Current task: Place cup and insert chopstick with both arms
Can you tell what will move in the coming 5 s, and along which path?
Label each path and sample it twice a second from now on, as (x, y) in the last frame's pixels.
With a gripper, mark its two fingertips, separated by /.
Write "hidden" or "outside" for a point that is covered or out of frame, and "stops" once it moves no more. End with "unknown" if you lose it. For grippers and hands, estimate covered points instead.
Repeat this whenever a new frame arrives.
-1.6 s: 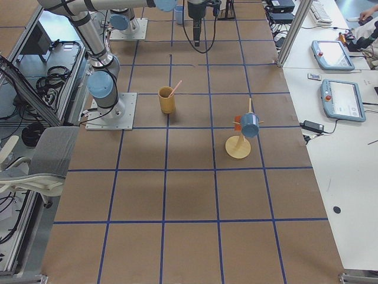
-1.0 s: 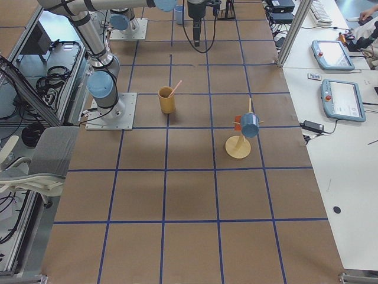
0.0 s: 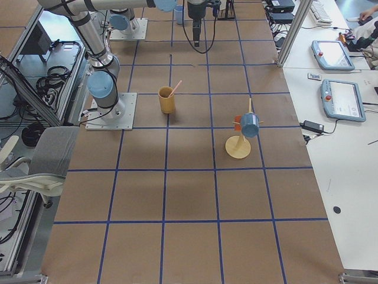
robot's left gripper: outside outside outside outside outside outside outside/(204, 5) (191, 5)/(191, 13) (183, 5)/(184, 14) (179, 8)/(180, 16) (180, 13)/(180, 15)
robot's right gripper: (198, 35)/(197, 46) (198, 36)/(197, 47) (198, 36)/(197, 47) (198, 36)/(197, 47) (198, 36)/(197, 47) (198, 36)/(197, 47) (199, 40)/(198, 50) (199, 44)/(198, 54) (199, 52)/(198, 63) (196, 56)/(196, 68) (193, 64)/(192, 76)

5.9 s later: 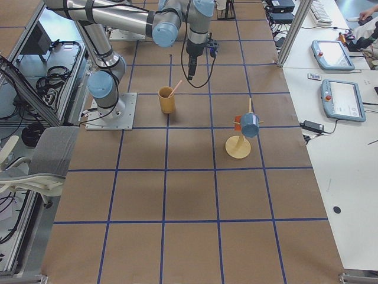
robot's left gripper: (197, 16)/(196, 17) (210, 29)/(210, 29) (223, 43)/(223, 44) (227, 49)/(227, 49) (226, 52)/(226, 53) (228, 44)/(230, 48) (224, 12)/(228, 20) outside/(215, 4) outside outside outside
robot's right gripper: (190, 68)/(189, 79) (190, 68)/(190, 80) (193, 71)/(192, 83) (188, 76)/(188, 88) (179, 78)/(179, 90) (177, 79)/(177, 90) (180, 83)/(180, 92) (178, 84)/(177, 91) stops

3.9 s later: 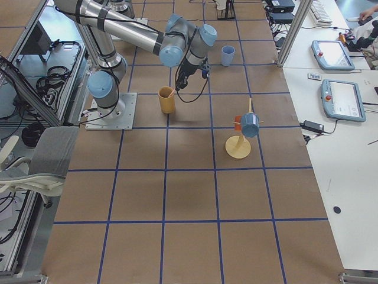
pink chopstick: (172, 93) (172, 93) (172, 93) (172, 93) (172, 93) (172, 93) (172, 91) (172, 83) (176, 73) (194, 60) (212, 47)
robot's right gripper: (177, 84)/(177, 90) (178, 84)/(177, 90) (178, 85)/(178, 89) (177, 85)/(177, 88) (177, 85)/(177, 88) (177, 86)/(177, 88) (177, 84)/(177, 86) (177, 74)/(177, 76) (182, 62)/(182, 63) (201, 51)/(201, 52) (217, 35)/(217, 36)

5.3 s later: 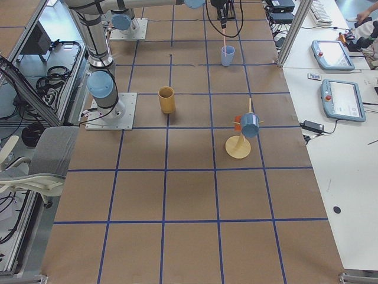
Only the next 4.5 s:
pink chopstick: (224, 38) (226, 36) (228, 33) (227, 36) (226, 40) (225, 45) (225, 51) stops
robot's right gripper: (224, 27)/(224, 28) (229, 26)/(229, 27) (227, 22)/(227, 23) (226, 24)/(226, 25) (226, 27)/(225, 29) (226, 26)/(225, 33) (219, 24)/(219, 34) (208, 28)/(210, 38) (205, 43)/(206, 54) (199, 44)/(201, 55)

